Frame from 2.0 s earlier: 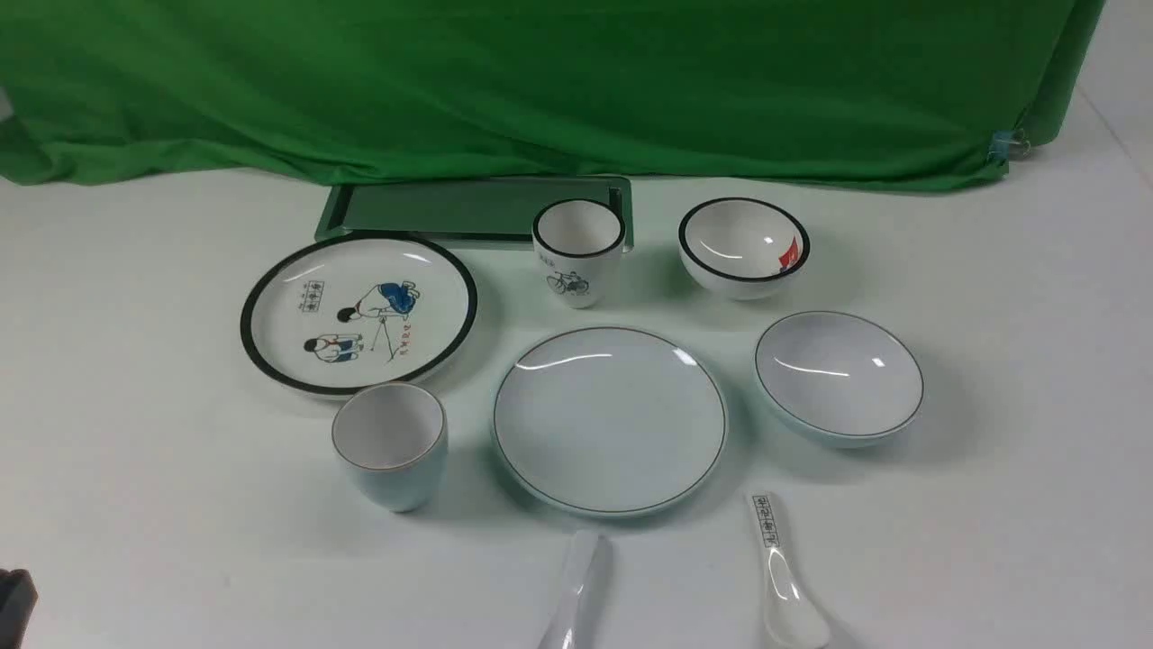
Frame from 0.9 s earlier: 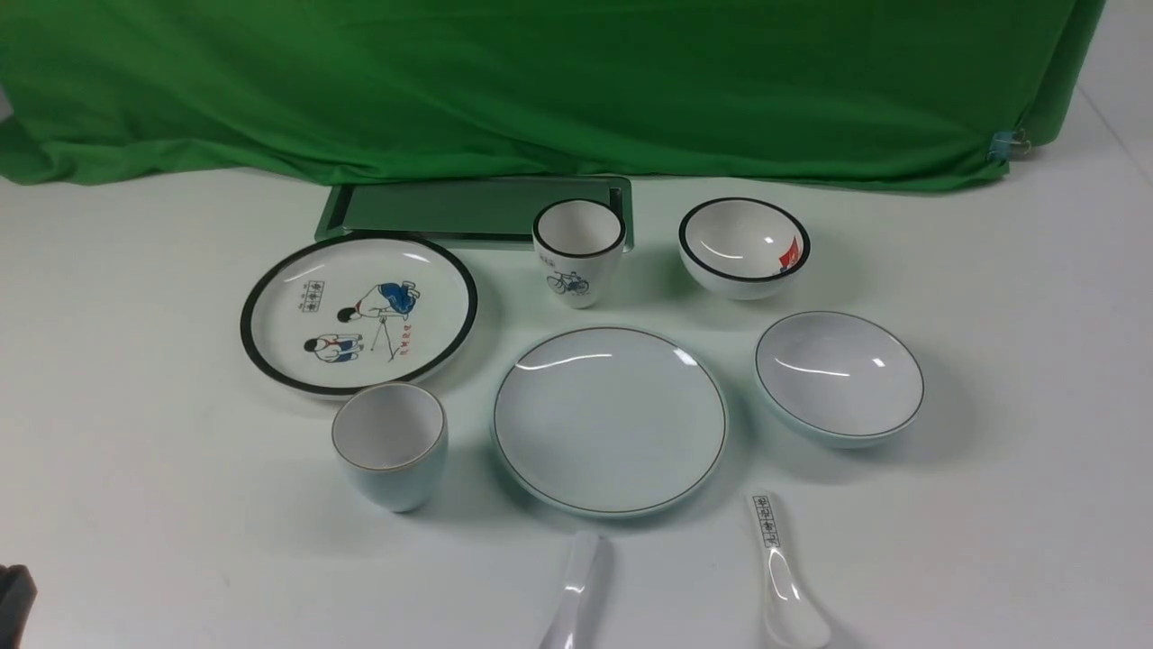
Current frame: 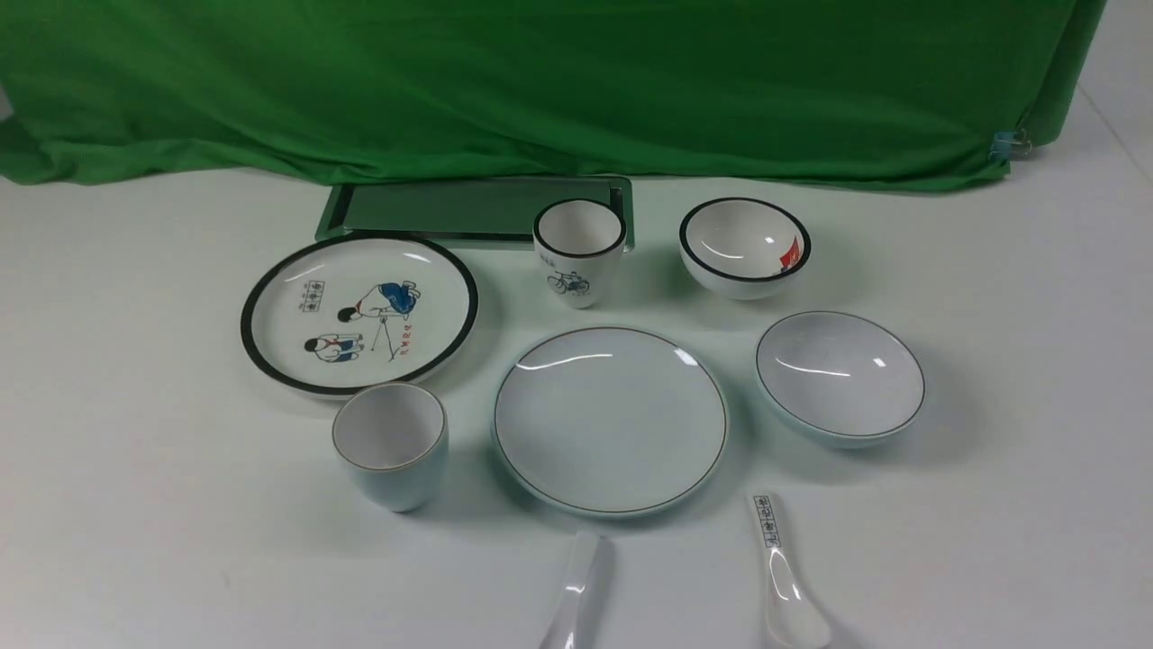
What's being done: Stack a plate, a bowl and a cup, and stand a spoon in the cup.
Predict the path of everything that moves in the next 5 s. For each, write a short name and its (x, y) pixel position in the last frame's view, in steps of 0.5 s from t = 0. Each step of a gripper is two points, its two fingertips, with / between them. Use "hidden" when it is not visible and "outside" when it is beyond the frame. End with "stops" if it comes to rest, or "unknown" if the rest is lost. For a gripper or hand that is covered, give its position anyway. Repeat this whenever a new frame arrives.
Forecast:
pale blue bowl: (839, 379) (839, 379) (839, 379) (839, 379) (839, 377) (754, 383) (668, 388) (600, 393) stops
pale blue cup: (389, 445) (389, 445) (389, 445) (389, 445) (389, 445) (389, 445) (389, 445) (388, 447) (380, 455) (487, 348) (607, 353)
robot's left gripper: outside (93, 419)/(94, 419) (396, 421)/(397, 422) (427, 373)/(428, 374) (444, 316)/(445, 317) (416, 297)/(417, 299) (333, 324)/(334, 325) (290, 357)/(344, 378) (326, 429)/(355, 441) (494, 293)/(497, 295) (581, 340)/(584, 342)
robot's right gripper: outside outside (1028, 378)/(1030, 378) (902, 380)/(961, 371) (905, 369)/(914, 368) (736, 313)/(744, 311) (654, 362)/(662, 359) (678, 330)/(725, 300) (778, 289)/(814, 257) (825, 285)/(852, 261) (848, 259)/(875, 233)

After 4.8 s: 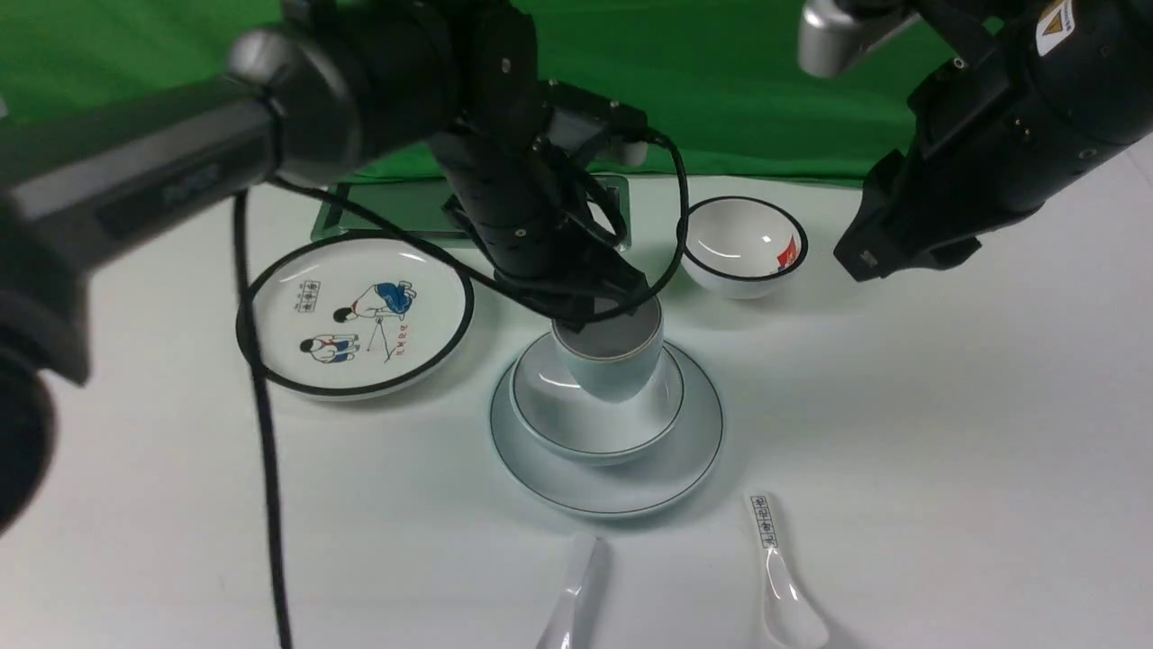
pale blue cup: (609, 343) (603, 368) stops
plain white spoon: (571, 611) (571, 611) (571, 611) (571, 611) (565, 594) (543, 510) (566, 440) (589, 369) (608, 312) stops
robot's left gripper: (579, 316)/(582, 318) (570, 334)/(585, 343) (478, 298)/(544, 333) (540, 521)/(607, 558) (564, 575)/(602, 596) (622, 346)/(640, 354) (648, 173)/(665, 178) (629, 232)/(659, 242) (466, 213)/(516, 233) (217, 466)/(217, 466) (89, 520)/(89, 520)
robot's right gripper: (847, 258)/(875, 233) (847, 258)/(875, 233) (932, 232)/(962, 202) (962, 195)/(994, 163) (945, 211)/(977, 181) (939, 202)/(971, 171) (939, 188)/(972, 156) (924, 168)/(958, 137) (955, 141)/(992, 110) (1076, 137)/(1099, 120) outside

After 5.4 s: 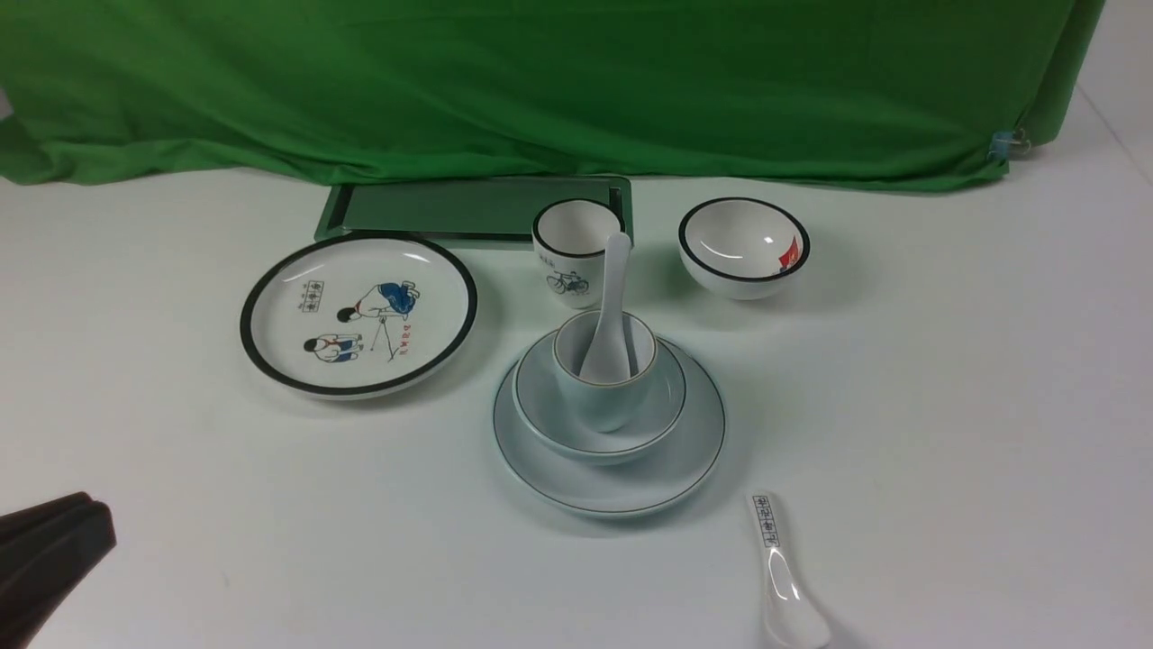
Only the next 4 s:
robot's left gripper: (88, 520)/(89, 521) (88, 520)/(89, 521) (89, 520)/(90, 521) (89, 522)/(90, 522) (89, 522)/(90, 522) (100, 524)/(101, 524) outside outside outside

